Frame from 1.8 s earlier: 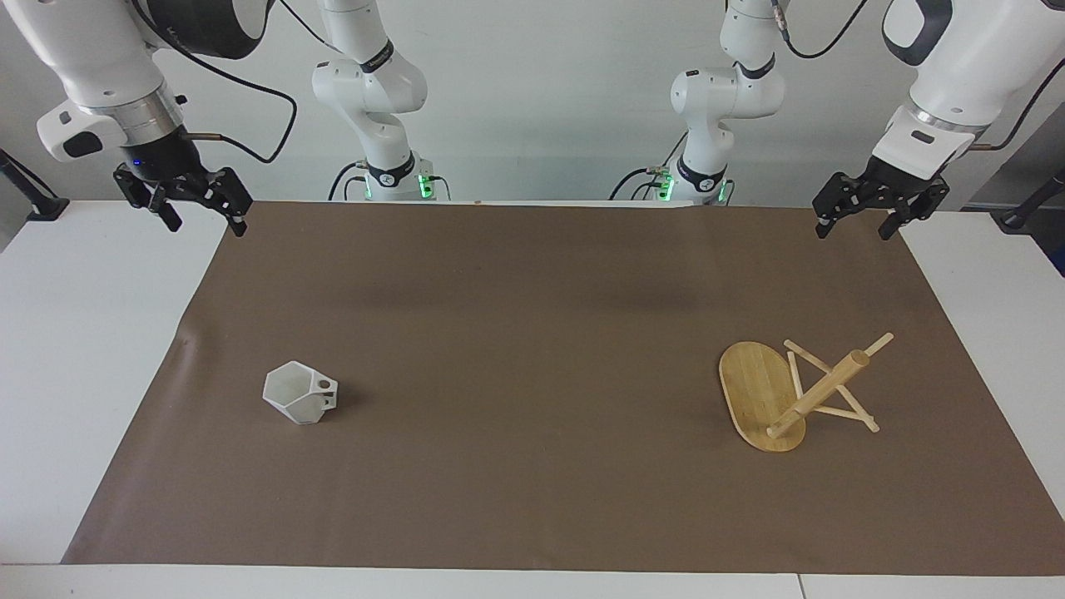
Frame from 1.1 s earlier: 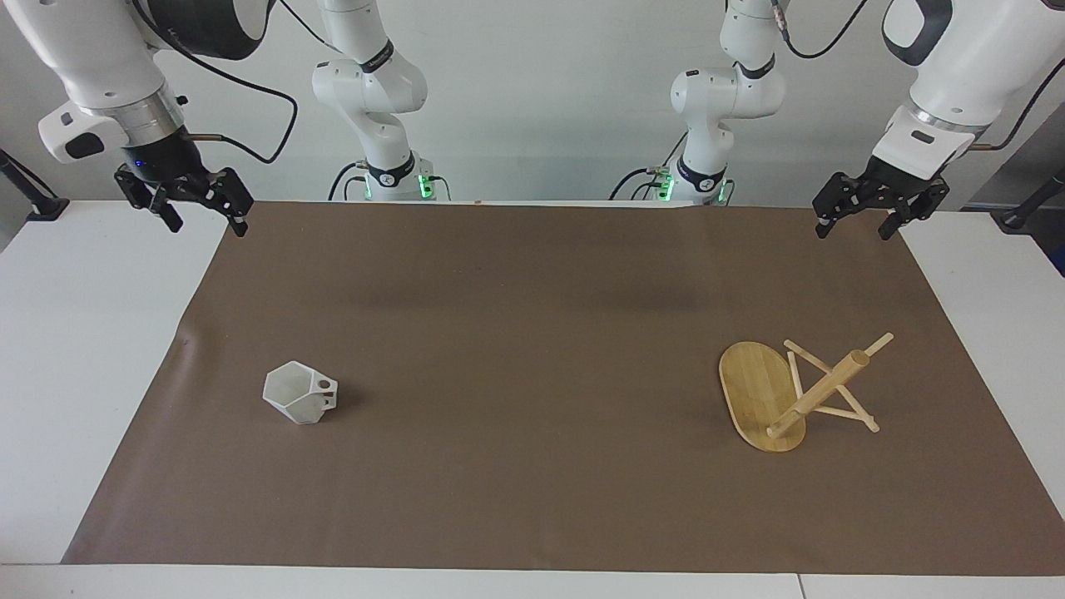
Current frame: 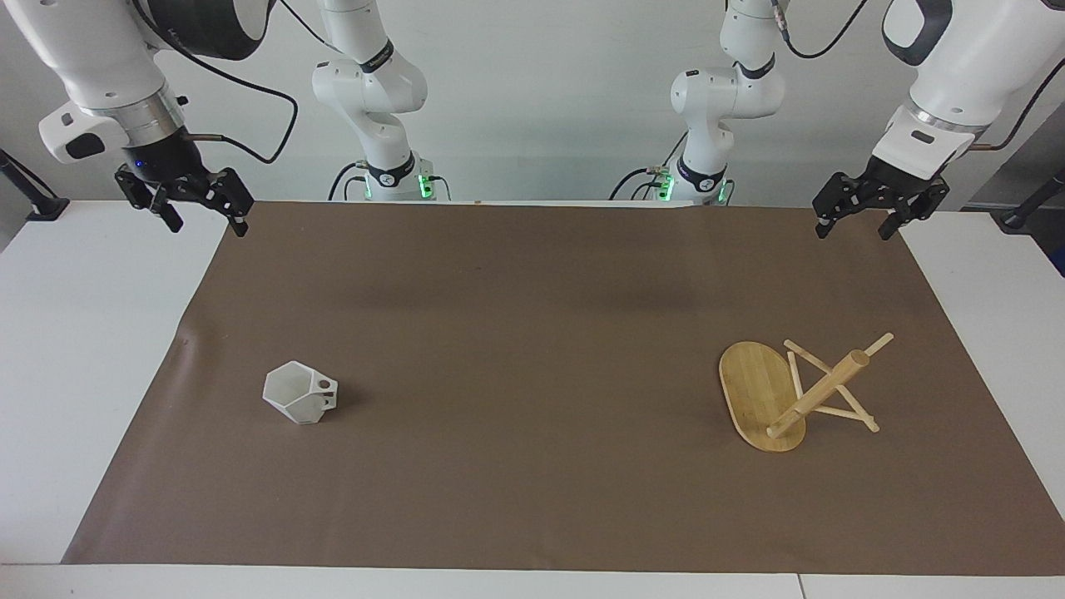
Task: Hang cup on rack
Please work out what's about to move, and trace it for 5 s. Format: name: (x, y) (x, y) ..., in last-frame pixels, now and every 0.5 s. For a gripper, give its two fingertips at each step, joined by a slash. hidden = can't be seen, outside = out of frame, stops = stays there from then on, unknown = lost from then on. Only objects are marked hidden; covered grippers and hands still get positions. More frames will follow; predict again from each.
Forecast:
robot's left gripper: (824, 232)/(883, 233) (824, 232)/(883, 233) (824, 232)/(883, 233) (824, 232)/(883, 233) (824, 232)/(883, 233) (824, 232)/(883, 233) (824, 232)/(883, 233) (824, 232)/(883, 233) (806, 200)/(861, 201) stops
robot's right gripper: (180, 228)/(240, 232) (180, 228)/(240, 232) (181, 228)/(242, 232) (181, 228)/(242, 232) (181, 230)/(241, 234) (175, 255)/(235, 259) (186, 312)/(244, 317) (207, 378)/(262, 382) (225, 385)/(279, 387) stops

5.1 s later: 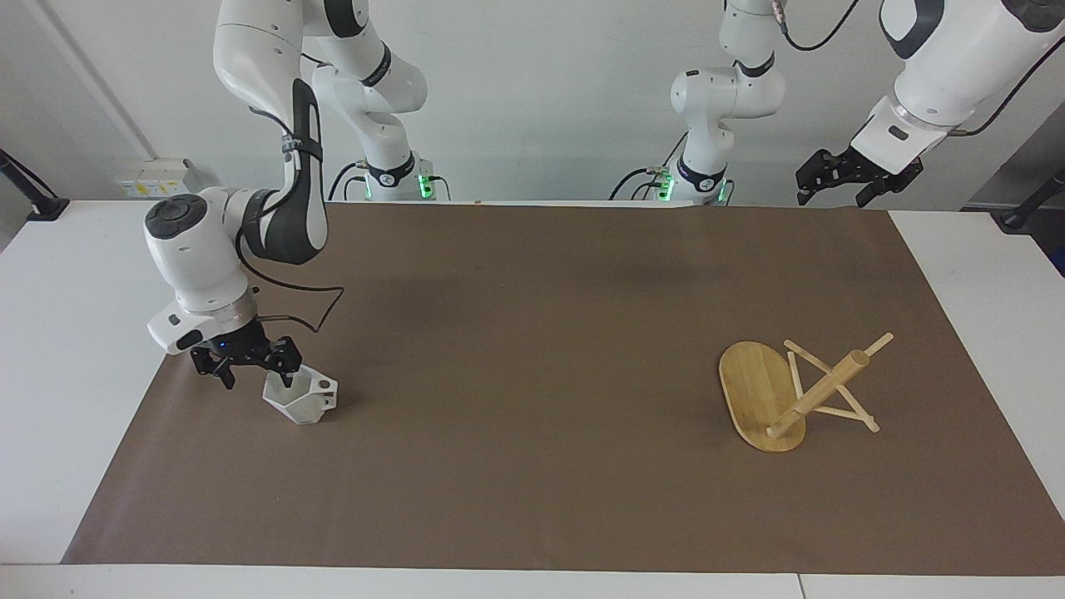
white hexagonal cup: (299, 393) (299, 393) (299, 393) (298, 393) (297, 393) (298, 394) (302, 392) (318, 381) (358, 365) (406, 352) (485, 322)
robot's left gripper: (805, 199)/(860, 200) (805, 199)/(860, 200) (805, 199)/(860, 200) (805, 199)/(860, 200) (805, 199)/(860, 200) (805, 199)/(860, 200) (816, 213)/(873, 213) (820, 219)/(877, 220) (812, 222)/(867, 222) (780, 223)/(826, 215) (735, 222)/(755, 200)
robot's right gripper: (233, 386)/(287, 385) (246, 388)/(282, 387) (254, 389)/(276, 389) (260, 389)/(271, 389) (265, 389)/(269, 389) (267, 389)/(269, 389) (266, 389)/(269, 389) (287, 377)/(290, 377) (327, 357)/(329, 357) (398, 343)/(400, 343) (462, 309)/(464, 308)

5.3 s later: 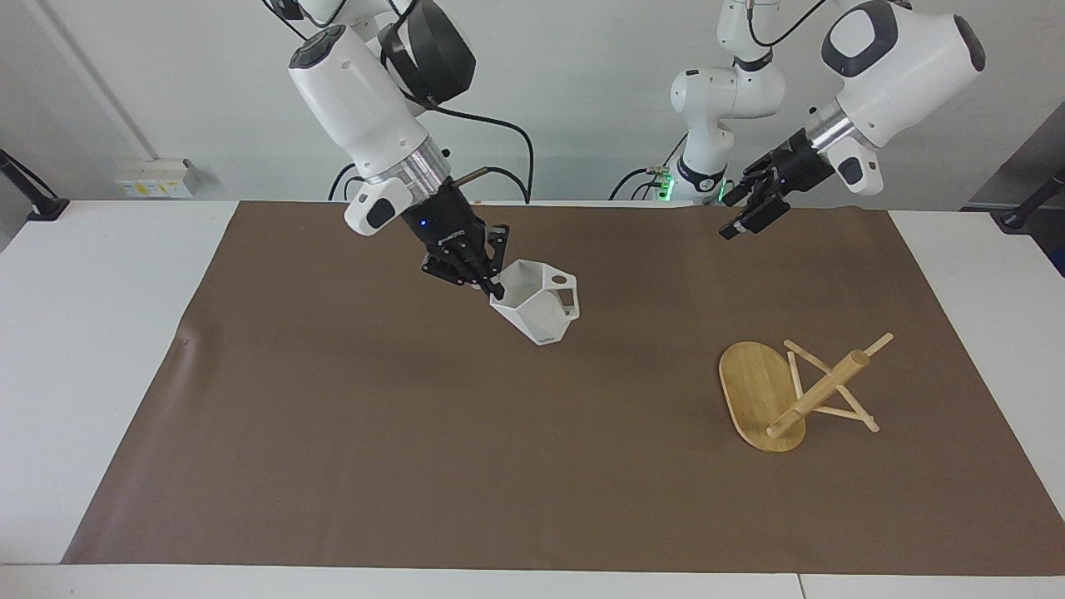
white hexagonal cup: (534, 301) (577, 283) (624, 270) (640, 267) (642, 266) (642, 266) (642, 266) (643, 266) (646, 269) (657, 281) (675, 301)
robot's left gripper: (726, 232)/(728, 202) (699, 257)/(685, 217) (699, 296)/(674, 251) (678, 301)/(651, 256) (669, 306)/(644, 261) (662, 307)/(641, 263) (655, 303)/(639, 269) (654, 302)/(639, 270) (658, 304)/(643, 272) (673, 315)/(654, 282) (703, 341)/(676, 311)
robot's right gripper: (497, 297)/(500, 296) (541, 278)/(543, 278) (590, 269)/(593, 269) (605, 268)/(607, 267) (604, 270)/(606, 269) (607, 268)/(609, 267) (607, 268)/(609, 267) (607, 268)/(609, 267) (598, 272)/(615, 264) (575, 276)/(625, 252) (567, 280)/(617, 258)

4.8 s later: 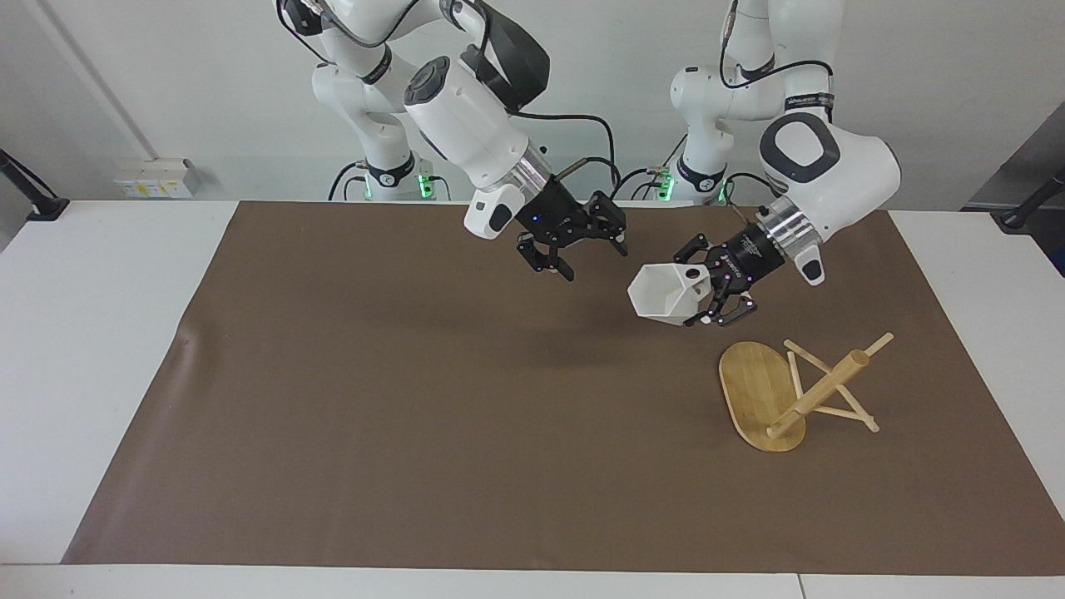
white hexagonal cup: (669, 293) (690, 320) (716, 336) (740, 344) (752, 350) (750, 355) (754, 358) (758, 363) (765, 367) (773, 370) (782, 373)
robot's left gripper: (697, 334)/(672, 303) (714, 348)/(684, 320) (731, 351)/(699, 324) (747, 354)/(714, 329) (764, 360)/(728, 339) (757, 364)/(720, 343) (764, 366)/(726, 347) (768, 371)/(730, 352) (773, 373)/(735, 355) (780, 376)/(742, 359) (785, 376)/(748, 361)
robot's right gripper: (572, 278)/(622, 255) (538, 294)/(588, 274) (441, 332)/(496, 322) (346, 350)/(403, 345) (279, 323)/(336, 320) (230, 296)/(286, 296) (223, 277)/(278, 279) (230, 252)/(286, 254) (234, 232)/(290, 235) (222, 228)/(278, 232) (213, 227)/(269, 233)

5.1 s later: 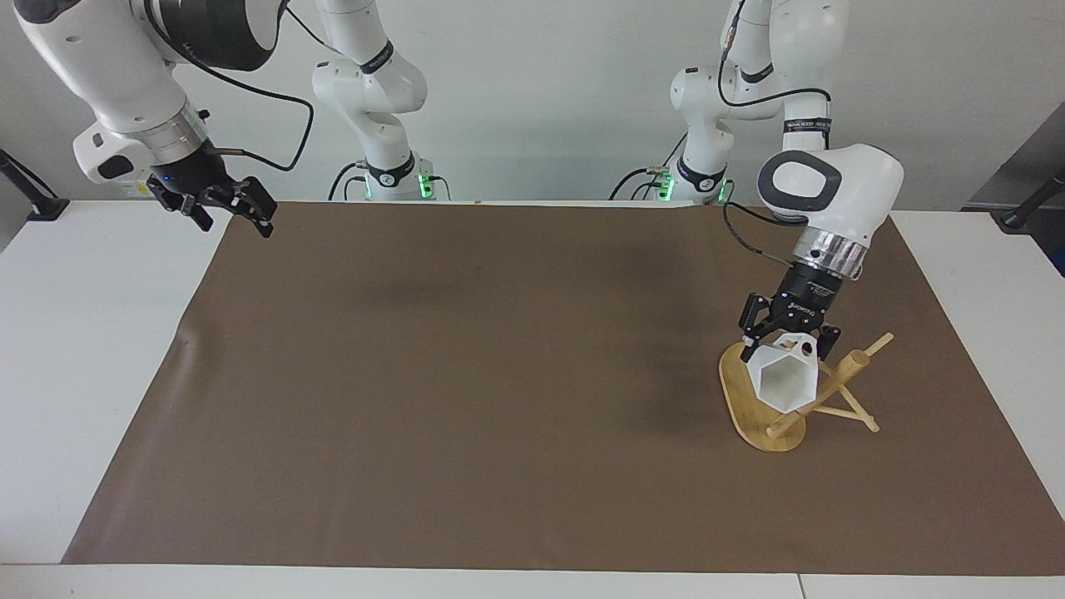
robot's left gripper: (786, 377)/(749, 361) (789, 377)/(752, 363) (798, 375)/(748, 356) (799, 374)/(750, 351) (818, 359)/(767, 333) (818, 328)/(768, 294) (810, 283)/(788, 245) (810, 263)/(828, 240) (804, 235)/(853, 230) (818, 219)/(875, 216) (821, 216)/(878, 215)
robot's right gripper: (211, 227)/(267, 233) (203, 226)/(258, 232) (182, 232)/(239, 237) (177, 233)/(235, 237) (195, 236)/(254, 239) (206, 234)/(267, 236) (197, 232)/(256, 236) (185, 231)/(244, 236) stops

